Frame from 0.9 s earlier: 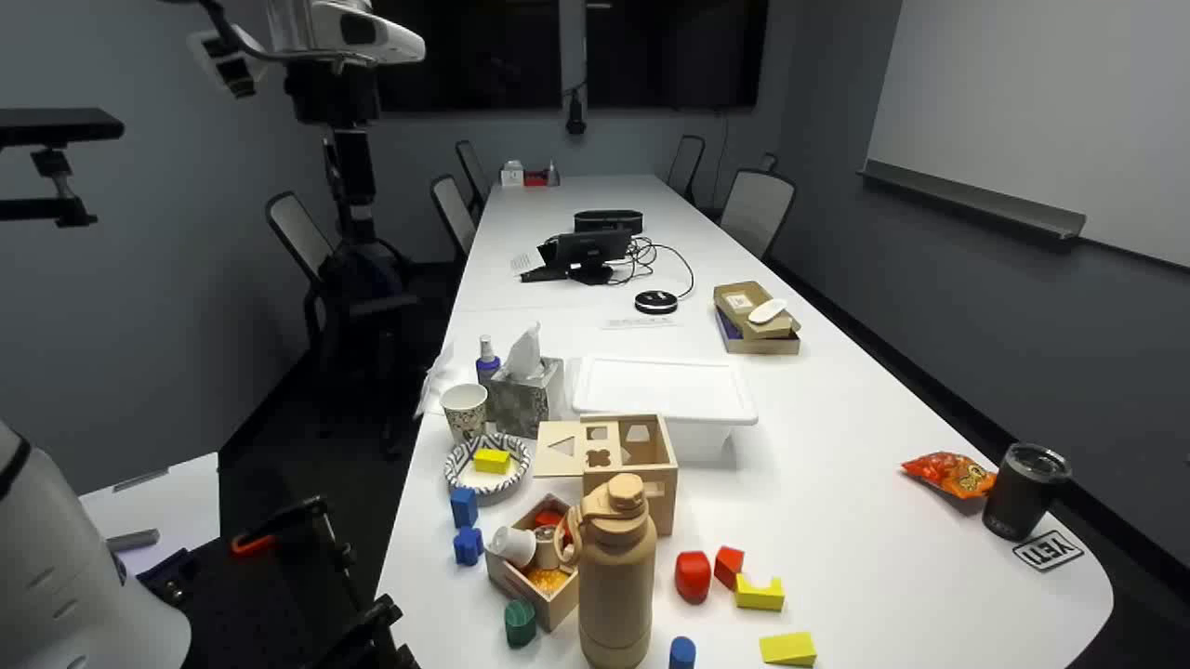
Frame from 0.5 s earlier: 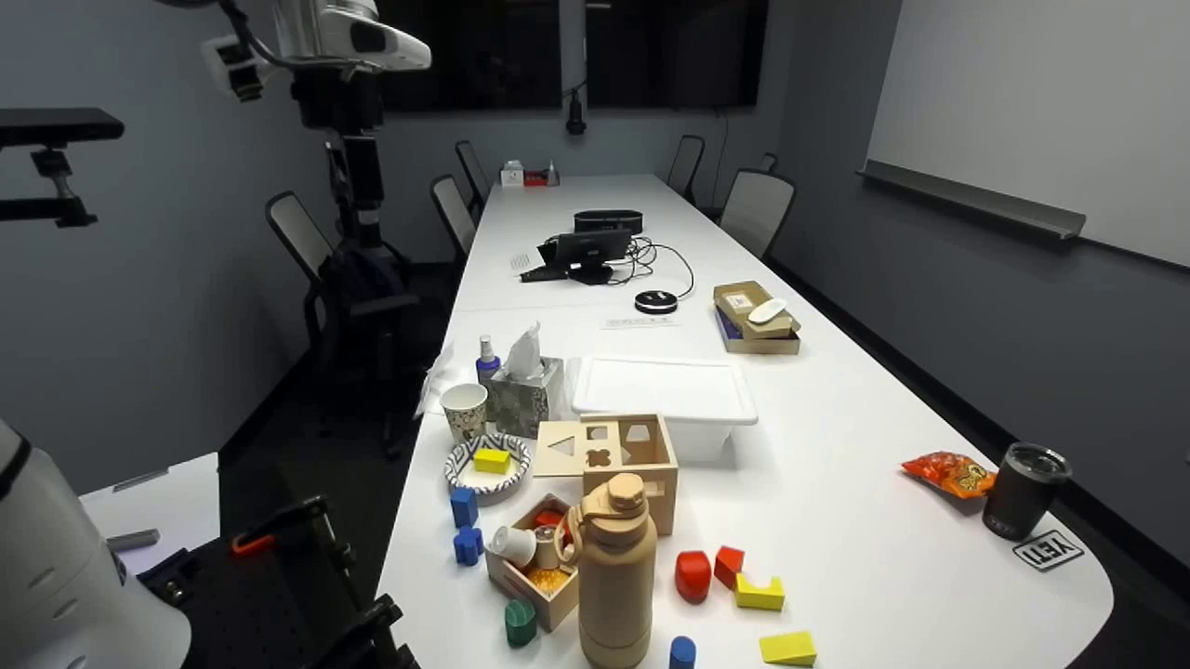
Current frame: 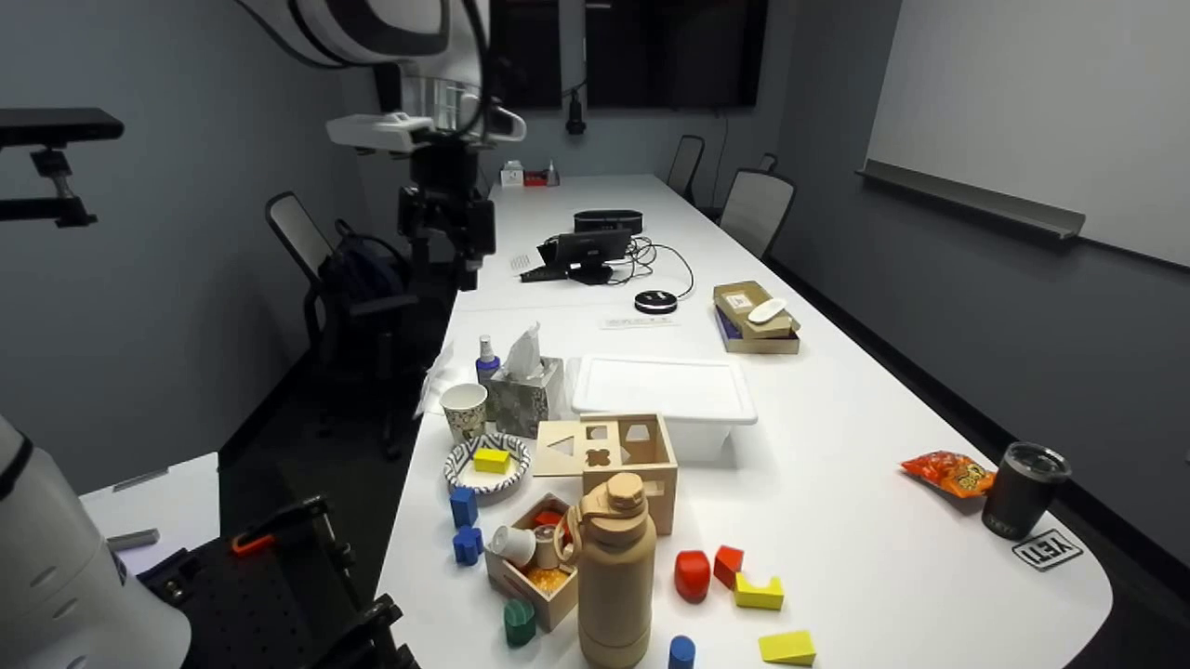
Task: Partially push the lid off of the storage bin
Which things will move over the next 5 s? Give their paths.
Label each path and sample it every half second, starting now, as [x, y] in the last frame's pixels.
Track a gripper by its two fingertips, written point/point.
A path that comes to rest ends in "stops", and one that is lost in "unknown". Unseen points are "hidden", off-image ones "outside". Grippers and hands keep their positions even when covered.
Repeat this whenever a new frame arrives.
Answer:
white storage bin lid: [662, 387] [662, 387] [662, 387] [662, 387] [662, 387] [662, 387] [670, 387] [687, 387] [704, 387] [712, 384] [715, 381]
gripper: [468, 288]/[423, 274] [562, 320]/[506, 307] [605, 342]/[556, 334] [616, 349]/[570, 345] [613, 361]/[569, 362] [615, 383]/[572, 389] [626, 392]/[583, 400] [643, 399]/[599, 408] [660, 404]/[616, 411] [673, 406]/[629, 412] [679, 409]/[635, 412]

